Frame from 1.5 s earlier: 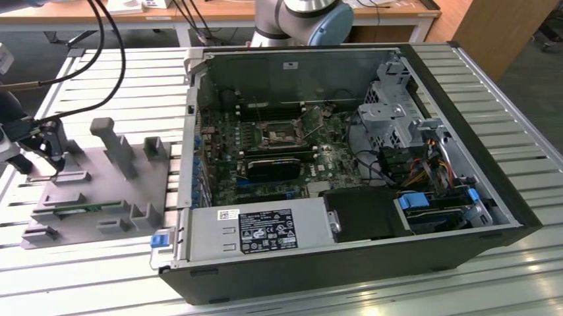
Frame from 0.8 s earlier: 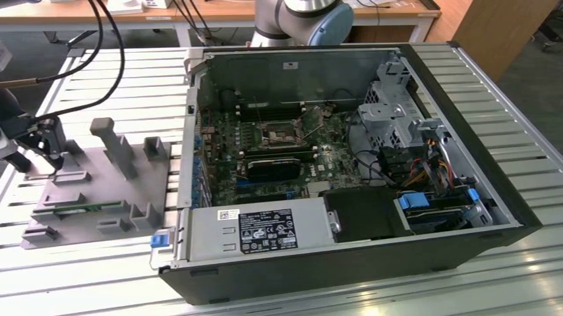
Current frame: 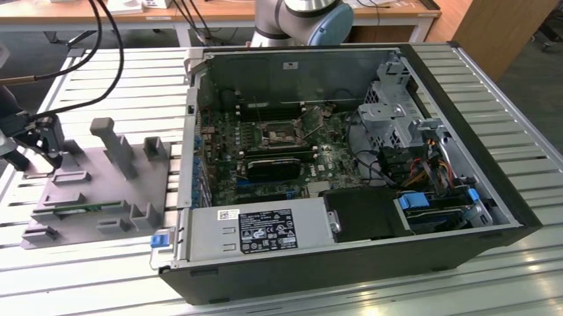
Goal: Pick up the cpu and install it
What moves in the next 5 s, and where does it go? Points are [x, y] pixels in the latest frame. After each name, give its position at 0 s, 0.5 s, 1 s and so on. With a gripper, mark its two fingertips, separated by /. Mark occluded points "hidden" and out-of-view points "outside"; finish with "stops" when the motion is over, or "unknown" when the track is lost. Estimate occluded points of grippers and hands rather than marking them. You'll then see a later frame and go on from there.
square silver CPU chip: [40, 167] [38, 165] [36, 163] [33, 161] [31, 158] [29, 156] [27, 153] [26, 151] [23, 149] [21, 146] [19, 144]
gripper: [62, 176]/[33, 179] [60, 174]/[31, 177] [57, 171]/[28, 174] [55, 168]/[25, 171] [52, 166]/[22, 169] [50, 164]/[20, 167] [49, 162]/[18, 165] [48, 161]/[17, 164] [46, 160]/[15, 162] [44, 157]/[12, 160] [42, 155]/[10, 158]

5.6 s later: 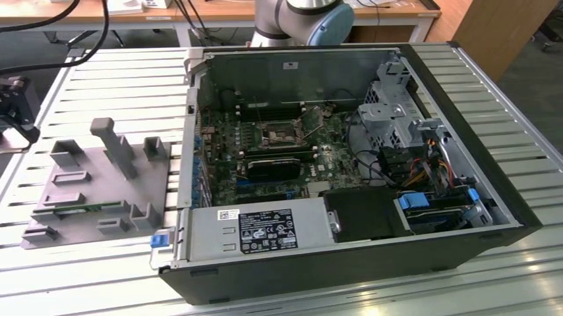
square silver CPU chip: [15, 140] [11, 137] [9, 135] hidden hidden hidden hidden hidden hidden [1, 102] [5, 101]
gripper: [39, 153]/[7, 155] [36, 150]/[4, 152] [32, 145]/outside [25, 137]/outside [17, 128]/outside [11, 120]/outside [8, 117]/outside [11, 116]/outside [16, 115]/outside [24, 115]/outside [31, 114]/outside

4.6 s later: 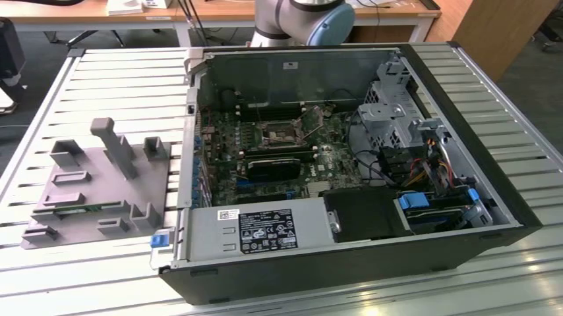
square silver CPU chip: [1, 102] [6, 101] [11, 100] [15, 100] [19, 100] [24, 99] [28, 99] [32, 99] [36, 98] [40, 98] [44, 98]
gripper: [25, 115]/outside [32, 114]/outside [38, 114]/[2, 116] [42, 113]/[6, 116] [47, 113]/[11, 116] [50, 113]/[14, 115] [54, 112]/[18, 115] [58, 112]/[22, 115] [63, 112]/[27, 114] [67, 112]/[31, 114] [70, 111]/[34, 114]

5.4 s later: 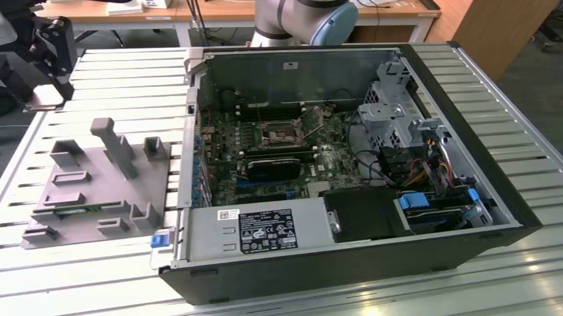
square silver CPU chip: [46, 98] [49, 98] [52, 97] [57, 97] [61, 97] [68, 96] [76, 96] [81, 95] [86, 95] [91, 95] [95, 94]
gripper: [72, 111]/[36, 114] [74, 111]/[39, 114] [77, 111]/[42, 113] [81, 111]/[46, 113] [86, 110]/[51, 113] [93, 110]/[58, 112] [99, 109]/[65, 112] [105, 109]/[70, 111] [110, 108]/[75, 111] [114, 108]/[80, 111] [118, 108]/[84, 110]

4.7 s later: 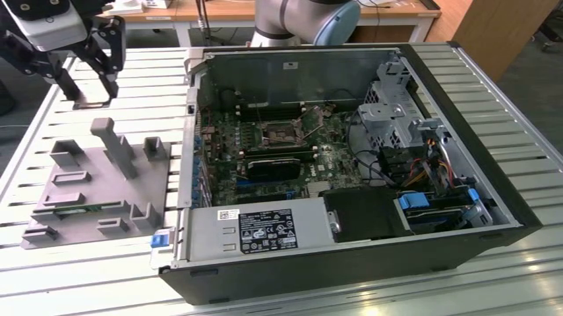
square silver CPU chip: [92, 95] [96, 94] [100, 94] [104, 94] [108, 94] [113, 94] [118, 93] [123, 93] [130, 92] [137, 91] [142, 89]
gripper: [116, 108]/[82, 110] [119, 108]/[86, 110] [123, 108]/[89, 110] [126, 107]/[93, 110] [131, 107]/[97, 109] [134, 107]/[101, 109] [139, 106]/[105, 109] [144, 106]/[111, 108] [152, 105]/[119, 108] [158, 104]/[125, 106] [163, 101]/[131, 103]

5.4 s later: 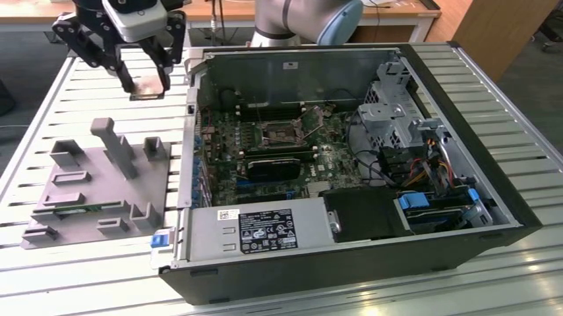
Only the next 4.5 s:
square silver CPU chip: [147, 87] [154, 86] [160, 85] [166, 85] [172, 84] [176, 84] [180, 84] [185, 83] [189, 83] [194, 83]
gripper: [168, 99]/[136, 101] [174, 98]/[142, 100] [180, 97]/[149, 99] [186, 96]/[155, 98] [190, 96]/[159, 98] [195, 95]/[164, 97] [199, 95]/[168, 97] [204, 94]/[173, 97] [208, 94]/[177, 96] [212, 94]/[181, 96]

